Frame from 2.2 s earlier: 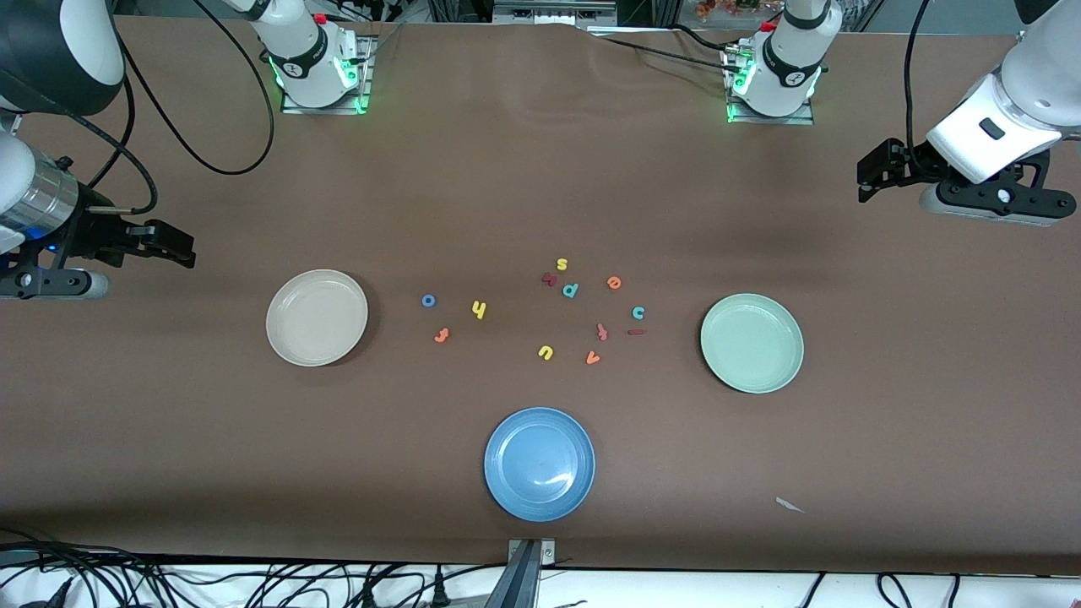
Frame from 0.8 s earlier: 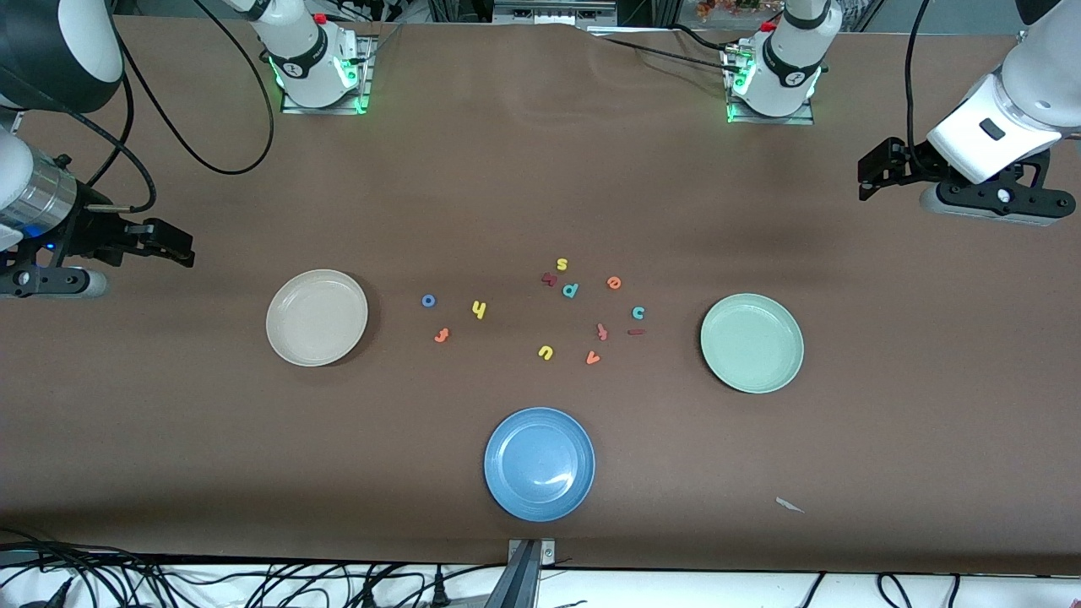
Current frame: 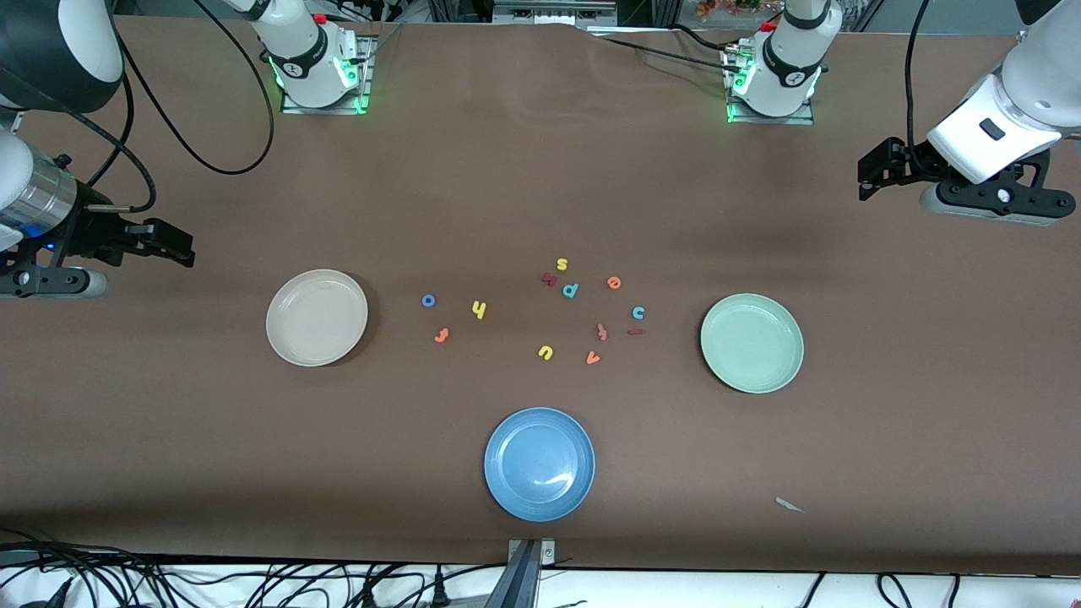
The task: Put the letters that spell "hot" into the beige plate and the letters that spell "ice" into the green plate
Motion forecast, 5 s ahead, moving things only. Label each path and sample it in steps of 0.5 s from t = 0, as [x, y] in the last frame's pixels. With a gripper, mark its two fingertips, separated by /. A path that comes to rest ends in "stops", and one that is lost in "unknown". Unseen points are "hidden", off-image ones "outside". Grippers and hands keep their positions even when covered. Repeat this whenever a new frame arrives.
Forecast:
robot's left gripper: [864, 193]/[933, 202] [863, 193]/[932, 202] [863, 193]/[931, 202] [858, 192]/[927, 201] [847, 190]/[916, 201] [852, 205]/[920, 216] [843, 207]/[910, 218] [794, 215]/[856, 232] [720, 271]/[771, 292] [640, 299]/[676, 331] [630, 311]/[659, 346]
robot's right gripper: [125, 260]/[190, 261] [126, 260]/[191, 261] [126, 260]/[191, 261] [126, 261]/[191, 261] [126, 261]/[191, 261] [127, 261]/[192, 262] [129, 261]/[194, 262] [130, 261]/[195, 262] [146, 263]/[211, 261] [199, 266]/[261, 268] [304, 278]/[358, 287]

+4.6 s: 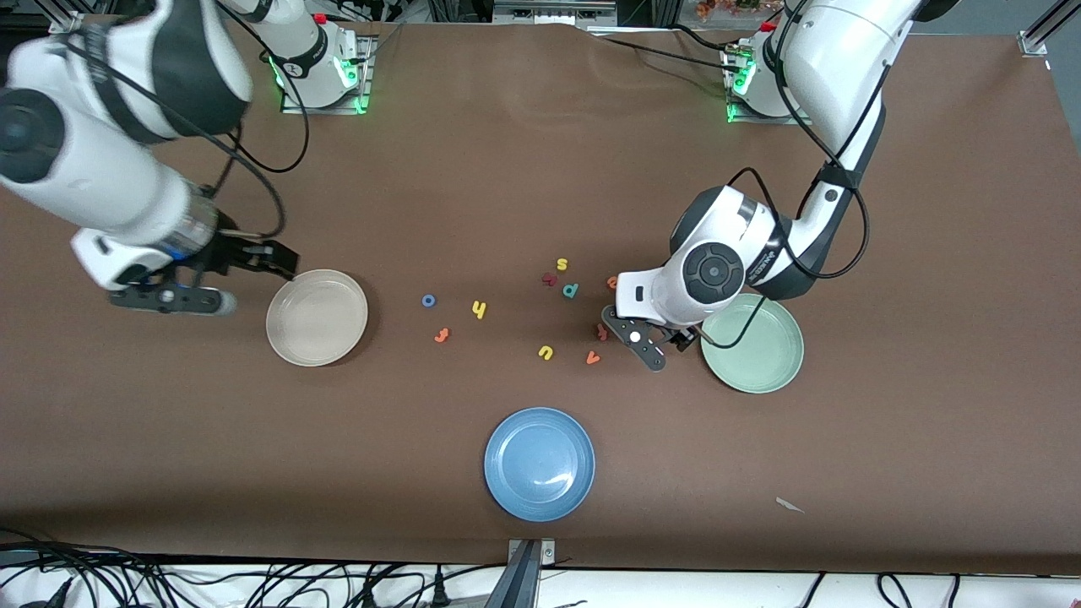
yellow letter h: [480, 309] hidden hidden hidden hidden [480, 310] [479, 311] [478, 312] [462, 316] [409, 318] [355, 320]
robot's left gripper: [633, 300]/[667, 335] [630, 316]/[653, 345] [628, 324]/[645, 345] [634, 330]/[638, 336] [641, 332]/[645, 338] [722, 337]/[727, 342] [739, 335]/[744, 340] [724, 325]/[743, 345] [656, 300]/[695, 323] [622, 291]/[660, 305] [627, 301]/[656, 310]
robot's right gripper: [227, 270]/[287, 274] [333, 282]/[386, 290] [416, 296]/[461, 310] [446, 301]/[486, 317] [450, 298]/[489, 314] [452, 299]/[488, 313] [463, 302]/[487, 311] [471, 306]/[481, 310] [467, 312]/[478, 316] [389, 320]/[402, 322] [327, 320]/[340, 320]

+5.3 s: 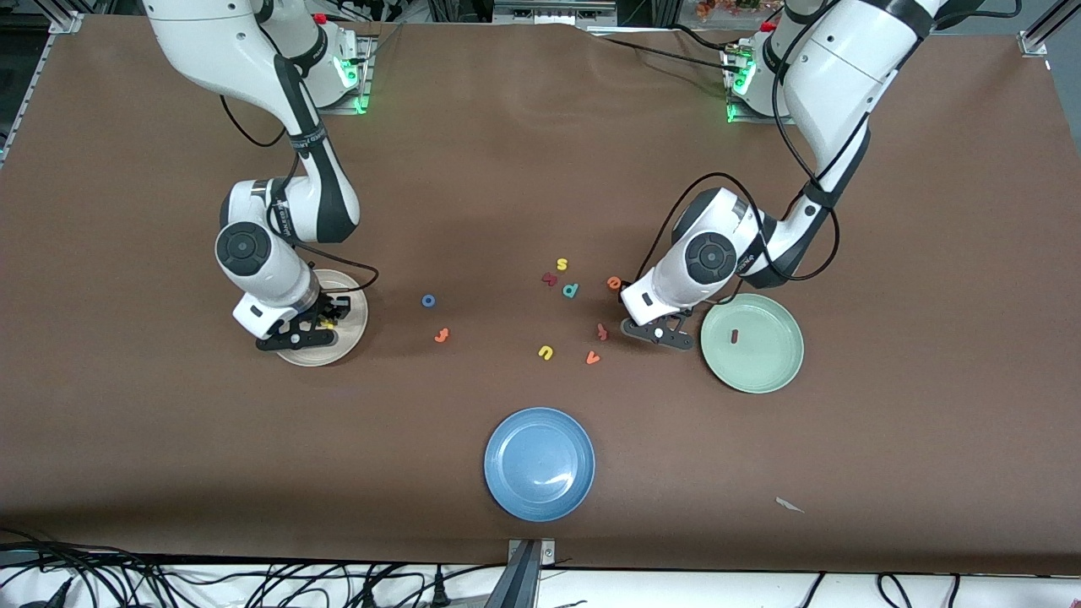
robot's left gripper: [629, 304]/[655, 312] [628, 307]/[652, 314] [637, 311]/[648, 315] [662, 302]/[674, 305] [729, 320]/[740, 325] [716, 315]/[741, 327] [669, 302]/[711, 322] [602, 259]/[643, 276] [599, 262]/[636, 278] [606, 271]/[632, 283] [606, 272]/[629, 284]
robot's right gripper: [320, 322]/[334, 321] [318, 313]/[362, 310] [379, 302]/[422, 308] [402, 307]/[443, 314] [407, 302]/[445, 309] [413, 303]/[441, 307] [417, 304]/[438, 307] stops

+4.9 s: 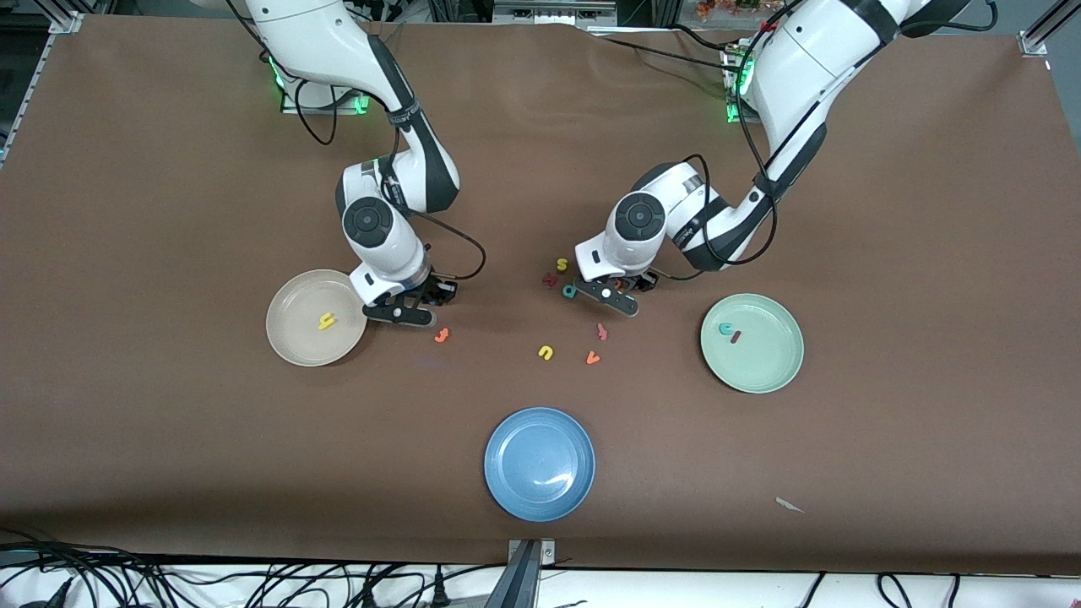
robot's left gripper: [606, 272]/[630, 283] [611, 277]/[623, 283] [617, 286]/[628, 291] [637, 301]/[649, 306] [687, 312]/[700, 318] [727, 321]/[739, 328] [741, 332]/[765, 351] [743, 315]/[783, 350] [780, 276]/[827, 312] [824, 215]/[882, 250] [871, 230]/[934, 257]
robot's right gripper: [427, 300]/[439, 302] [366, 312]/[379, 312] [324, 306]/[340, 306] [330, 309]/[373, 313] [375, 320]/[417, 334] [411, 320]/[448, 338] [422, 323]/[455, 340] [437, 330]/[453, 338] [441, 332]/[451, 337] [442, 333]/[450, 337] [413, 334]/[422, 337]

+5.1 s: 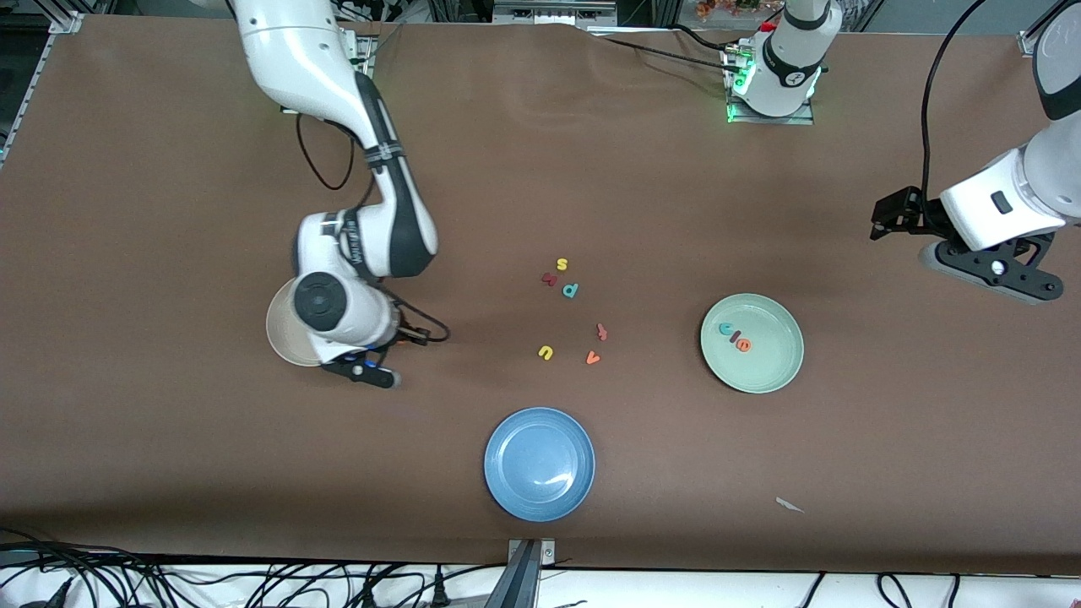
robot's left gripper: [875, 232]/[939, 256] [870, 231]/[937, 245] [877, 210]/[942, 221] [882, 211]/[949, 222] [881, 210]/[948, 222] [881, 209]/[949, 221] [877, 209]/[946, 221] [877, 209]/[946, 221] [870, 207]/[939, 221] stops
robot's right gripper: [403, 332]/[412, 335] [333, 319]/[343, 320] [295, 318]/[310, 318] [305, 323]/[353, 323] [356, 308]/[403, 313] [307, 311]/[354, 317] [209, 280]/[264, 284] [145, 232]/[207, 232] [109, 202]/[175, 200] stops

